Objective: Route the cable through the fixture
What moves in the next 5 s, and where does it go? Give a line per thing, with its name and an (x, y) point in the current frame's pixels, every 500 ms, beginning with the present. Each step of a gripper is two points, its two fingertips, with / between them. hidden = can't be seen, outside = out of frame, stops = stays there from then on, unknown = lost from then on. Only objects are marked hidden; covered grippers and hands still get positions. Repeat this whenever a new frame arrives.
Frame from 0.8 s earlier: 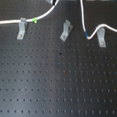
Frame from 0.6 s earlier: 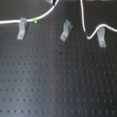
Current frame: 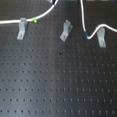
white cable: (64, 20) (64, 20) (64, 20) (65, 20) (64, 21) (63, 21) (61, 21) (61, 22) (62, 23) (61, 24) (60, 26)
robot gripper: outside outside outside outside outside outside outside outside (67, 7)/(69, 6) (63, 11)/(65, 9) (60, 17)/(62, 15)

